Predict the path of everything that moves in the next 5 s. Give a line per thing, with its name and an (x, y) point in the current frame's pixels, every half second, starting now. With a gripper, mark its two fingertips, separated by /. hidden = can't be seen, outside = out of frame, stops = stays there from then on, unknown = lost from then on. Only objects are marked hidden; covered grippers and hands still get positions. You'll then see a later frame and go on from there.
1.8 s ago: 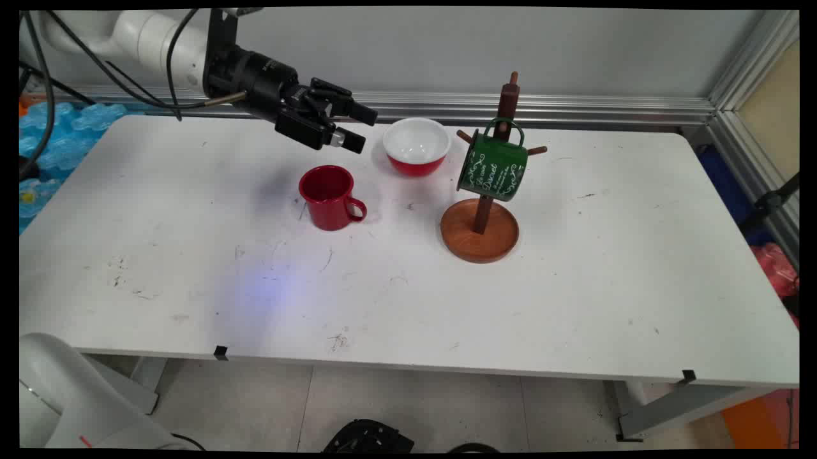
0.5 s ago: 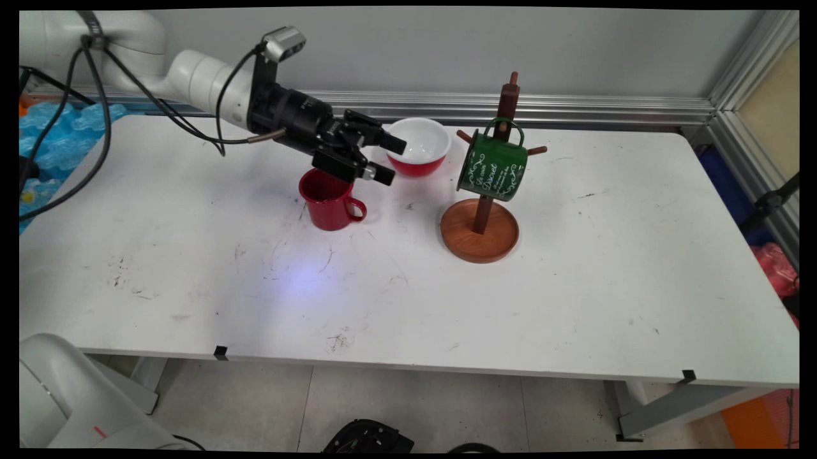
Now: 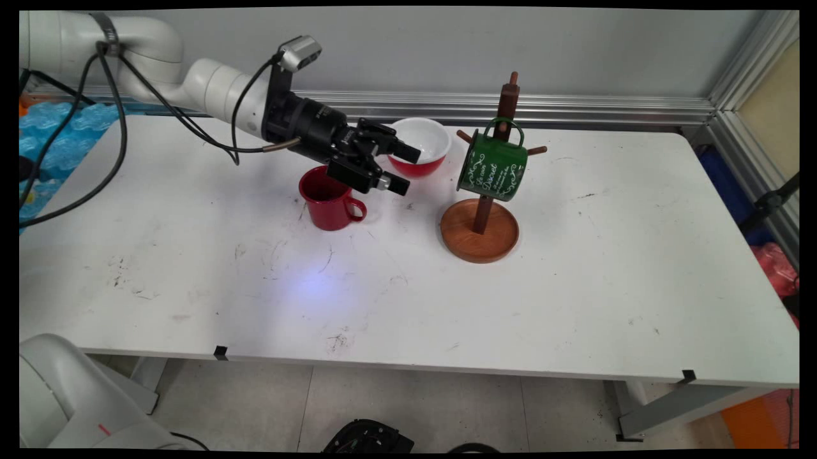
black robot gripper: (407, 189)/(419, 157) (419, 193)/(431, 160) (433, 198)/(443, 164) (445, 196)/(454, 163) (456, 194)/(463, 162) (466, 193)/(473, 160) (476, 193)/(483, 158) (482, 188)/(486, 163) (488, 184)/(490, 167) stops

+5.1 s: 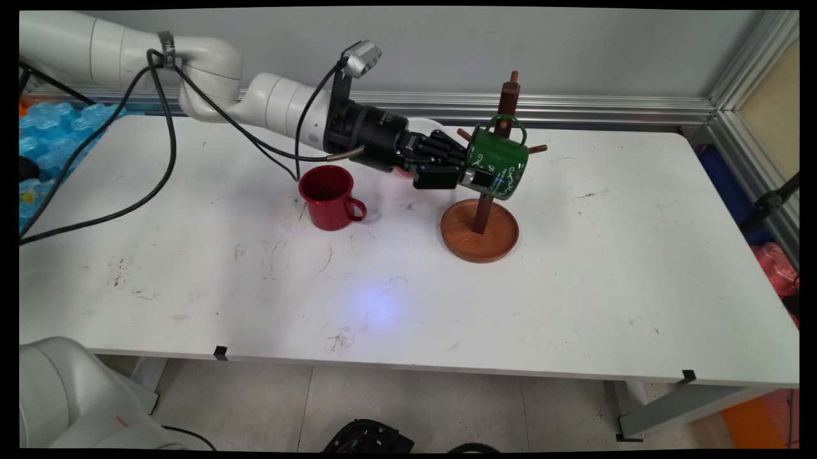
green mug: (494, 162) (489, 164) (486, 165) (481, 167) (467, 171) (438, 182) (403, 200) (372, 215) (349, 219) (331, 221) (317, 223)
black robot gripper: (492, 181)/(492, 171) (486, 185)/(486, 174) (481, 186)/(482, 176) (476, 187)/(477, 177) (461, 192)/(462, 182) (430, 203)/(432, 193) (393, 221)/(396, 211) (360, 237)/(363, 227) (336, 240)/(340, 230) (316, 242)/(321, 233) (302, 244)/(307, 236)

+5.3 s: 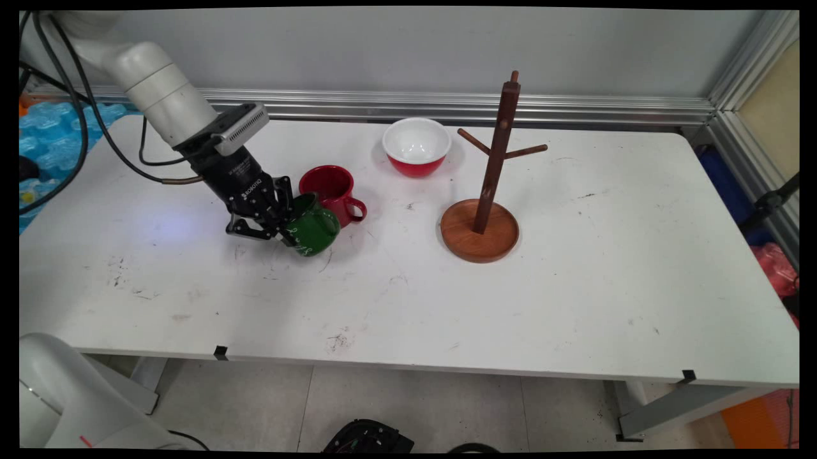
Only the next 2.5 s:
green mug: (310, 224) (307, 231) (311, 237) (316, 241) stops
black robot gripper: (295, 245)/(300, 237) (292, 252)/(297, 244) (297, 257)/(302, 250) (301, 261)/(307, 254) stops

